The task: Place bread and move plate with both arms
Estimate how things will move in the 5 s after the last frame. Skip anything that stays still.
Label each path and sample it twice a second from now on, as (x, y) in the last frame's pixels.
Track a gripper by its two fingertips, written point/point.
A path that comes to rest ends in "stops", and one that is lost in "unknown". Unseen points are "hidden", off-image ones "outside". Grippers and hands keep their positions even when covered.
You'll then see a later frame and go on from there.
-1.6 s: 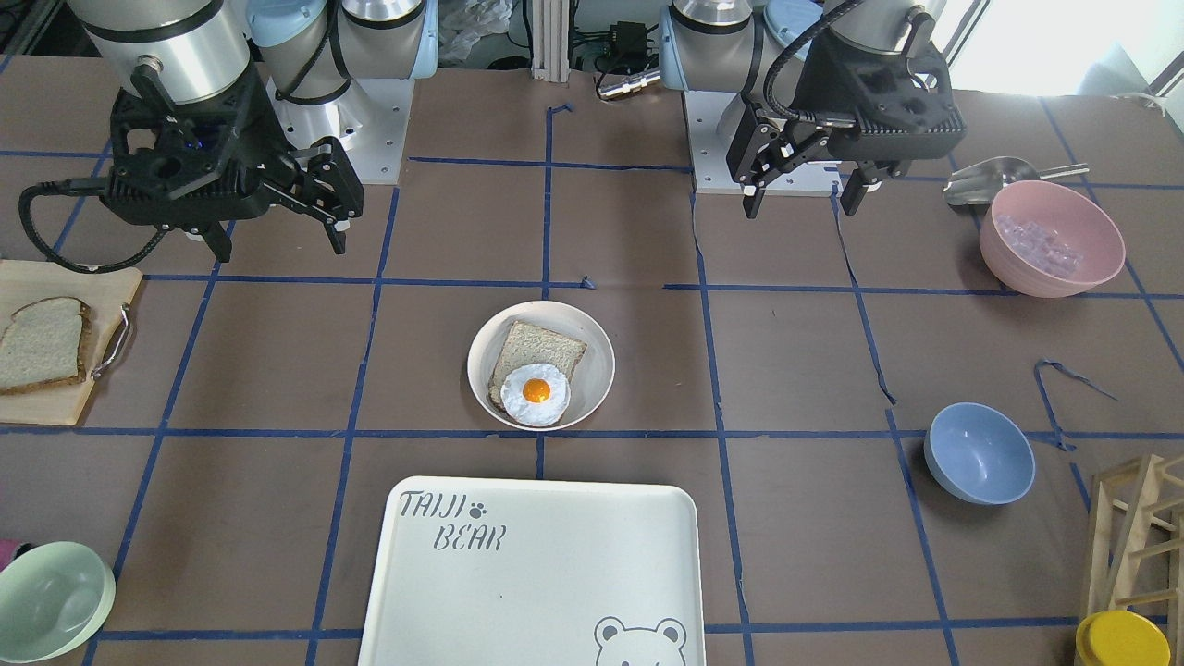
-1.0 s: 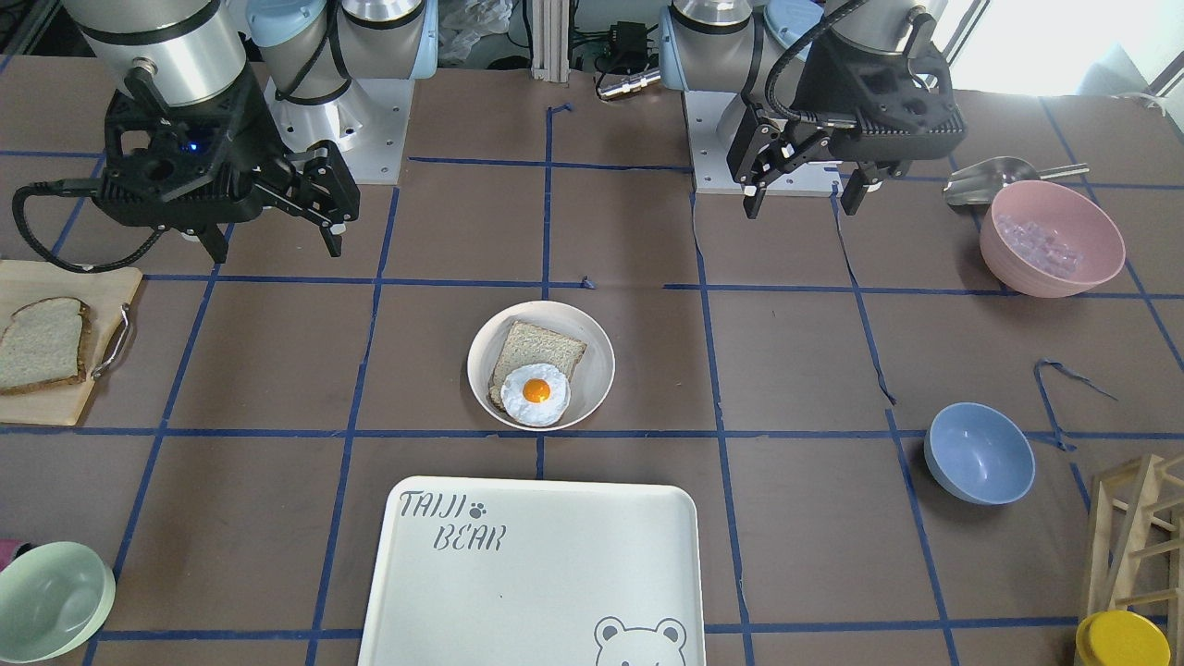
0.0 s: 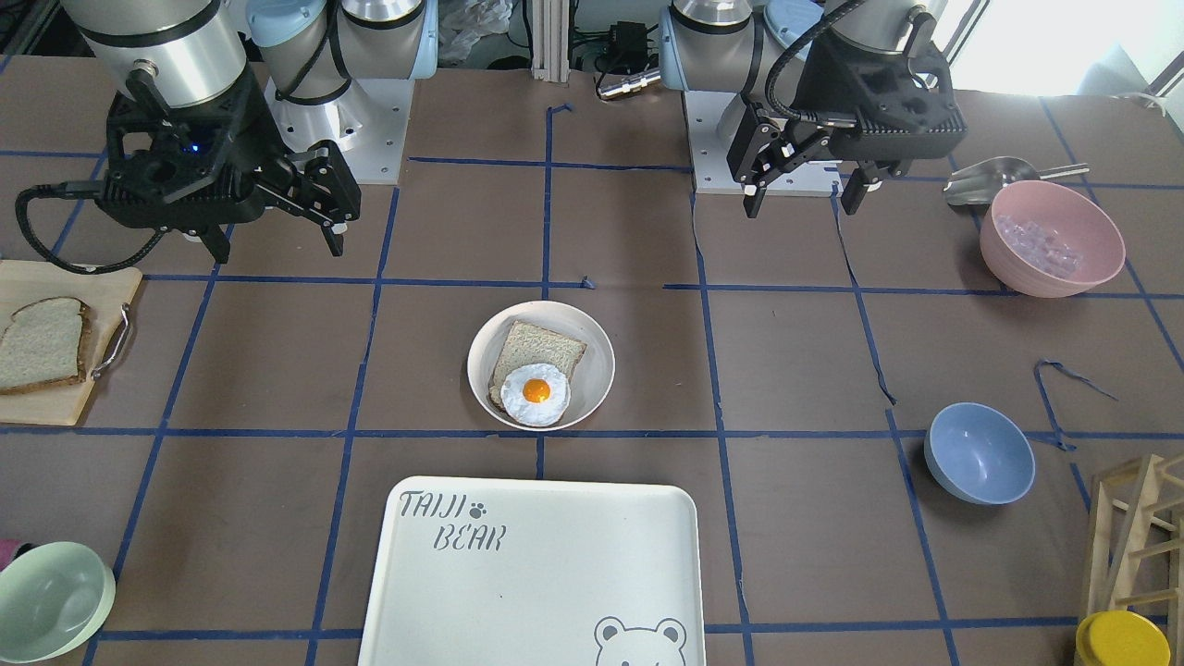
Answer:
robot's right gripper: (338, 250)/(236, 257) (338, 250)/(237, 257) (337, 251)/(236, 258) (337, 252)/(235, 259) (337, 252)/(235, 259) (337, 251)/(236, 258) (337, 251)/(236, 258) (280, 272)/(178, 283) (112, 297)/(25, 320) (25, 301)/outside (13, 320)/outside

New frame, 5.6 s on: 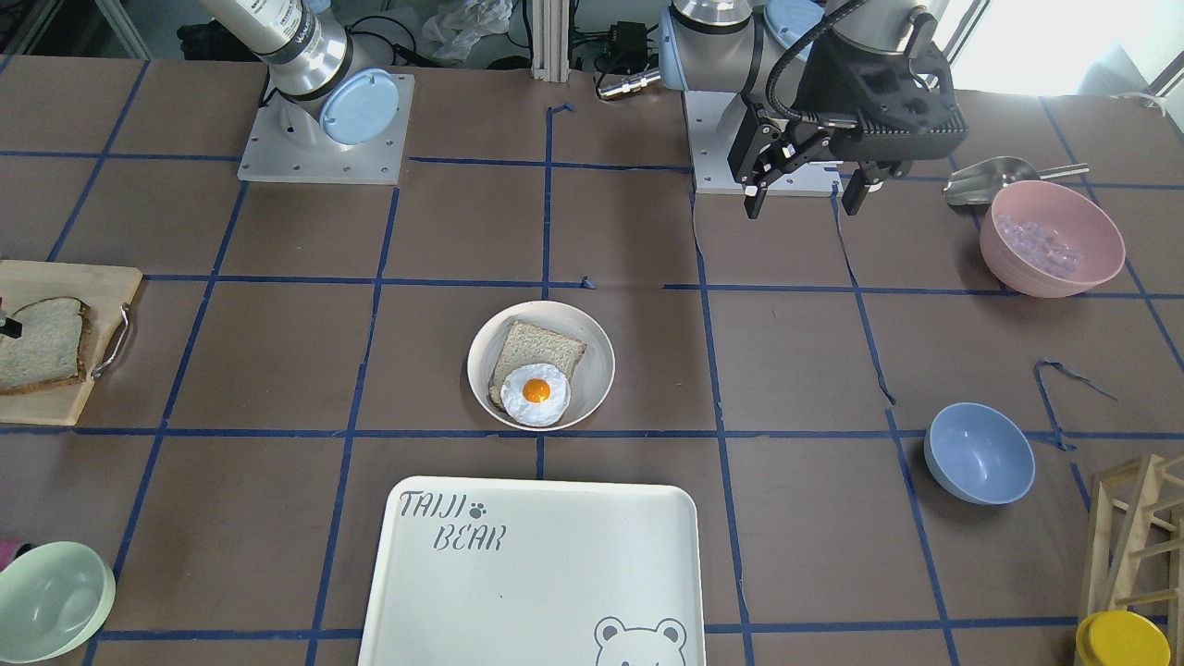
brown-crusted bread slice: (39, 346) (39, 346) (39, 346) (32, 342) (25, 338) (28, 335) (114, 336) (200, 337) (326, 344) (462, 354) (531, 359)
robot's right gripper: (32, 334)/outside (33, 332)/(0, 342) (35, 339)/(9, 347) (24, 344)/(19, 345) (13, 342)/(10, 343) outside outside (119, 317)/(116, 318) (384, 323)/(382, 323) (484, 343)/(482, 343) (509, 329)/(507, 329)

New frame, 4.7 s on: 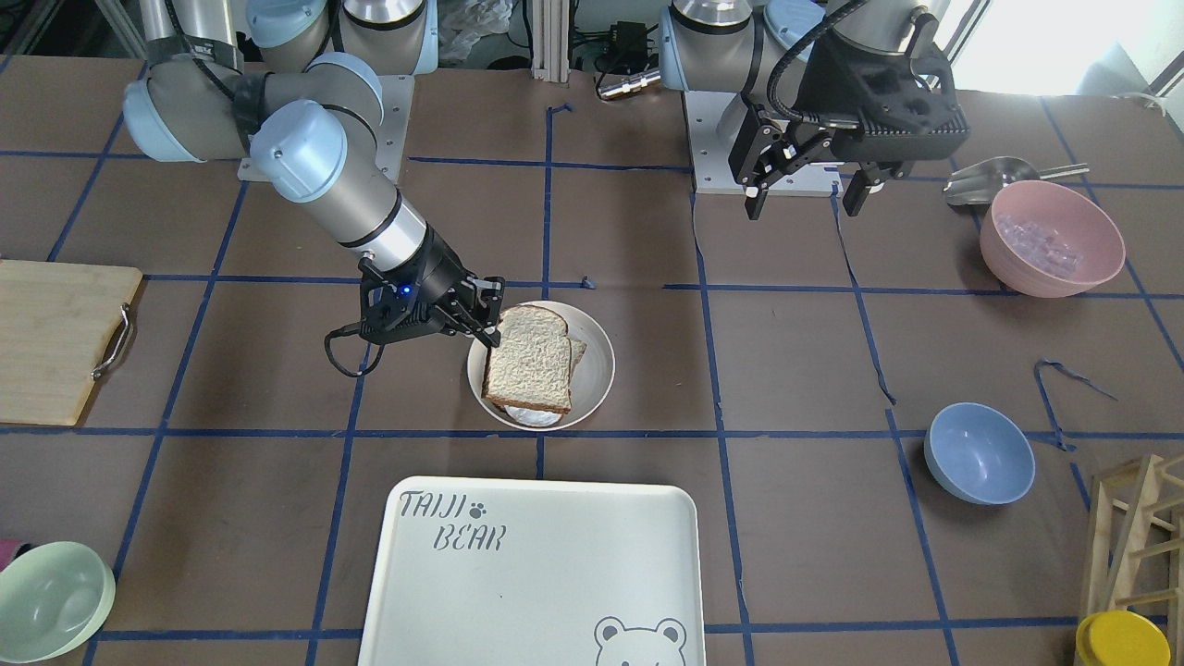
brown-crusted bread slice: (529, 359) (532, 358) (535, 357) (536, 357) (536, 357) (536, 357) (536, 357) (536, 357) (536, 357) (538, 363) (537, 405)
round white plate: (540, 364) (540, 364) (540, 364) (540, 364) (540, 364) (540, 364) (540, 364) (540, 364) (540, 364) (542, 371) (544, 412)
pale bread slice: (536, 361) (536, 361) (536, 361) (536, 361) (536, 361) (536, 361) (536, 361) (536, 361) (536, 361) (539, 367) (540, 409)
fried egg: (535, 394) (535, 394) (535, 394) (535, 394) (535, 394) (535, 394) (535, 394) (535, 394) (535, 394) (538, 401) (541, 447)
robot's left gripper: (843, 209)/(754, 213) (843, 209)/(754, 213) (843, 209)/(754, 213) (843, 211)/(754, 215) (837, 219)/(749, 222) (767, 251)/(689, 249) (697, 297)/(634, 308) (655, 320)/(600, 336) (634, 335)/(592, 349) (612, 347)/(606, 349) (620, 358)/(617, 359)
robot's right gripper: (503, 335)/(501, 336) (514, 326)/(512, 327) (507, 344)/(486, 347) (510, 353)/(446, 360) (425, 328)/(337, 342) (357, 243)/(255, 257) (349, 237)/(244, 250) (339, 239)/(235, 251) stops

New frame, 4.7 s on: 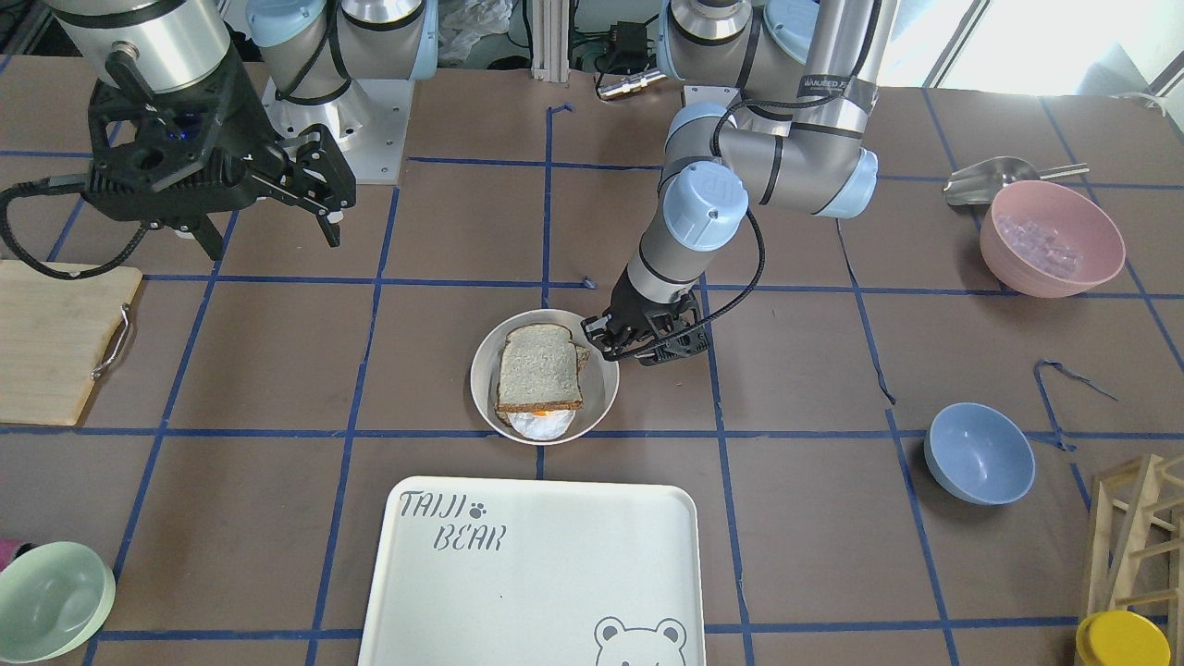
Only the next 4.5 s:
brown-crusted bread slice: (538, 368) (536, 441) (533, 514) (532, 579) (536, 592) stops
round white plate: (544, 376) (544, 449) (544, 522) (544, 587) stops
pale bread slice: (540, 372) (539, 446) (538, 521) (536, 587) stops
fried egg: (540, 407) (541, 486) (543, 565) (545, 635) stops
robot's left gripper: (612, 352)/(609, 352) (633, 381)/(629, 382) (628, 467)/(625, 468) (619, 542)/(616, 543) (626, 531)/(604, 542) (665, 423)/(598, 450) (745, 269)/(663, 283) (846, 226)/(753, 218) (863, 231)/(770, 226) (859, 230)/(767, 225)

